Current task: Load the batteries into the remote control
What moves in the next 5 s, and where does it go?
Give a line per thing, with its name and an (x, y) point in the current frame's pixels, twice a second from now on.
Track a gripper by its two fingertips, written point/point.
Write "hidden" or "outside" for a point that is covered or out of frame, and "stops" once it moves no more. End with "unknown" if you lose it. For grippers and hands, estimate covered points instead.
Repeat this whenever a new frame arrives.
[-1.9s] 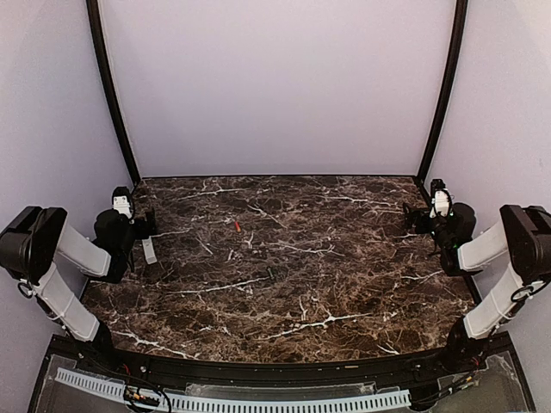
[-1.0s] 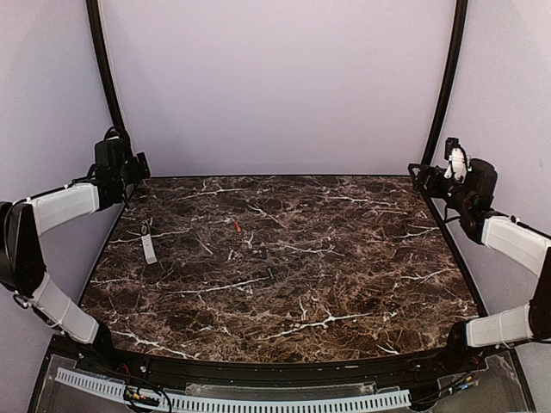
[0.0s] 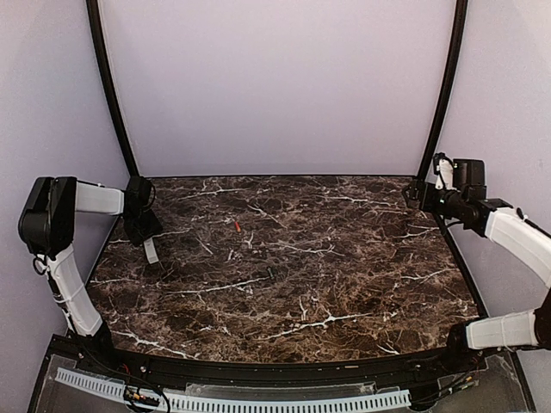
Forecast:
white remote control: (150, 246) (151, 245) (184, 171) (203, 156) (208, 160) (218, 157) (234, 156) (235, 175) (228, 152) (226, 145) (225, 141)
robot's left gripper: (142, 241)/(156, 232) (145, 238)/(152, 234) (177, 137)/(183, 134) (212, 143)/(212, 147) (212, 140)/(210, 144) (212, 153)/(212, 166) (226, 168)/(223, 188) (240, 173)/(239, 180) (228, 141)/(224, 143) (231, 140)/(227, 140) (230, 138)/(226, 137)
robot's right gripper: (403, 191)/(430, 197) (406, 187)/(433, 192) (335, 154)/(351, 143) (219, 190)/(229, 168) (204, 187)/(206, 179) (218, 192)/(220, 184) (246, 192)/(246, 182) (248, 206)/(249, 196) (264, 222)/(272, 164) (230, 177)/(251, 124) (231, 171)/(245, 134)

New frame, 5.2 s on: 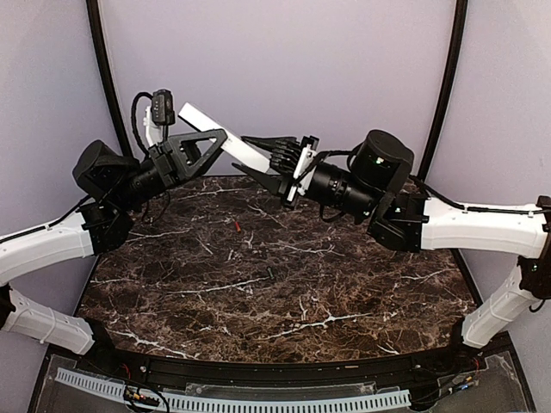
white remote control: (225, 139) (225, 139) (225, 138) (225, 136) (225, 140) (228, 144) (229, 144) (234, 155) (221, 140) (220, 143) (220, 146)
white battery cover: (227, 135) (228, 135) (227, 134) (227, 132) (226, 136) (231, 141) (231, 140) (236, 150) (226, 133) (224, 136) (225, 139)
robot's left gripper: (230, 136)/(225, 135) (229, 134)/(225, 133) (229, 135)/(225, 135) (229, 134)/(225, 133) (229, 137)/(225, 137) (235, 143)/(232, 142) (235, 142)/(232, 141) (231, 148)/(229, 146) (221, 136)/(219, 135) (221, 142)/(219, 142) (222, 144)/(220, 144)
robot's right gripper: (234, 165)/(242, 142) (236, 176)/(253, 132) (244, 174)/(256, 140) (248, 158)/(253, 144) (245, 188)/(264, 135) (230, 176)/(240, 143) (239, 159)/(244, 144) (261, 181)/(270, 159) (265, 193)/(278, 161) (280, 166)/(290, 145) (270, 163)/(275, 150)

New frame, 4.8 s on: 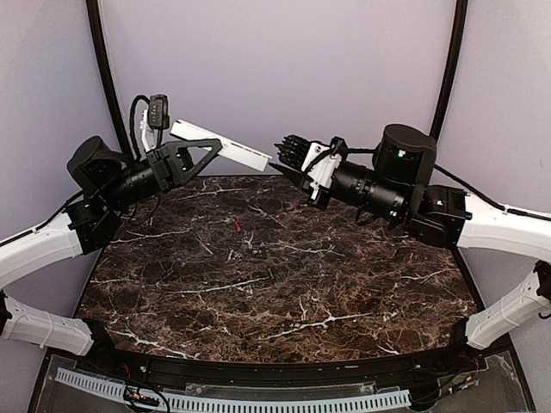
white remote control: (220, 145) (220, 146) (222, 151) (222, 156) (212, 155) (212, 157) stops
white battery cover: (225, 139) (226, 139) (229, 138) (282, 127) (355, 240) (358, 254) (355, 260) stops
robot's left gripper: (222, 143)/(220, 144) (222, 145)/(221, 145) (224, 148)/(223, 148) (224, 151)/(224, 152) (213, 150)/(214, 152) (213, 153)/(214, 155) stops
robot's right gripper: (271, 163)/(278, 147) (269, 160)/(271, 155) (273, 152)/(273, 152) (305, 141)/(305, 141) (371, 244)/(372, 244) (375, 261)/(380, 265) (378, 249)/(400, 263) (406, 205)/(435, 213) (414, 212)/(446, 213) (406, 207)/(435, 207) (408, 201)/(437, 201)

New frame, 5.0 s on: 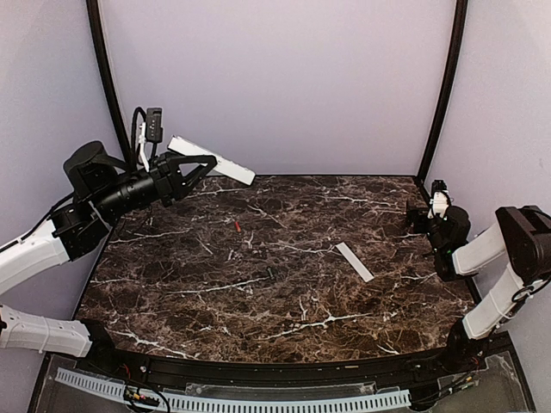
white remote control: (212, 160) (219, 161) (217, 161) (214, 185) (212, 209) (209, 228) (208, 233) (218, 224) (260, 209) (286, 242) (307, 269)
robot's left gripper: (211, 156)/(214, 159) (218, 157)/(221, 161) (217, 157)/(221, 161) (215, 176)/(218, 181) (214, 199)/(213, 209) (214, 225)/(209, 240) (214, 229)/(209, 244) (215, 225)/(211, 240) (201, 172)/(218, 202) (182, 166)/(210, 180) (181, 167)/(209, 180)
robot's right gripper: (408, 201)/(437, 201) (408, 201)/(437, 201) (408, 201)/(437, 201) (407, 200)/(436, 199) (367, 155)/(382, 135) (219, 241)/(228, 193) (217, 256)/(222, 225) (218, 249)/(220, 236) (264, 220)/(272, 215) (305, 277)/(314, 273) (304, 279)/(324, 272)

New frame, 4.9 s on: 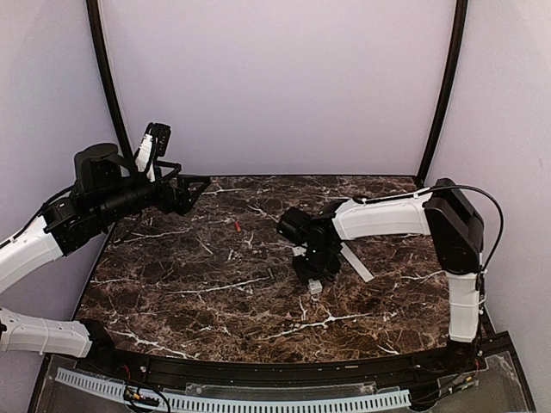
white remote control: (307, 269) (307, 269) (307, 269) (307, 269) (307, 269) (307, 269) (305, 269) (298, 277) (296, 280) (296, 280) (293, 287)
robot's left gripper: (181, 167)/(209, 180) (181, 168)/(208, 181) (181, 170)/(208, 183) (181, 171)/(208, 184) (209, 188)/(229, 202) (272, 230)/(273, 255) (264, 252)/(264, 274) (254, 258)/(254, 280) (269, 258)/(268, 286) (282, 266)/(281, 286) (281, 281)/(279, 290)
robot's right gripper: (304, 280)/(323, 273) (270, 251)/(280, 247) (268, 273)/(275, 270) (274, 275)/(276, 274) (297, 239)/(298, 239) (329, 239)/(330, 239) (306, 247)/(307, 247) (282, 262)/(283, 262) (298, 231)/(299, 230) (324, 231)/(325, 230) (331, 234)/(332, 233)

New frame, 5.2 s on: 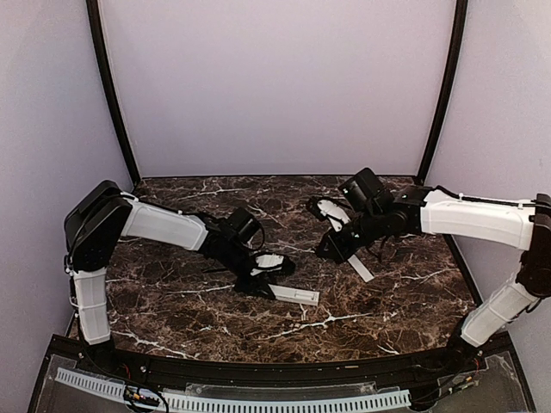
robot's left gripper: (276, 289)/(273, 298) (273, 270)/(267, 295) (241, 233)/(245, 264) (224, 211)/(234, 242) (224, 212)/(235, 242) (225, 212)/(235, 242) (226, 213)/(236, 244) (253, 262)/(251, 294) (267, 279)/(262, 307) (273, 284)/(270, 305) (274, 288)/(271, 304)
robot's right gripper: (318, 253)/(319, 252) (307, 275)/(307, 274) (297, 290)/(297, 290) (297, 297)/(297, 296) (298, 299)/(299, 297) (300, 300)/(301, 294) (302, 303)/(305, 294) (296, 277)/(297, 276) (290, 286)/(290, 286) (290, 292)/(290, 292) (294, 293)/(294, 293)

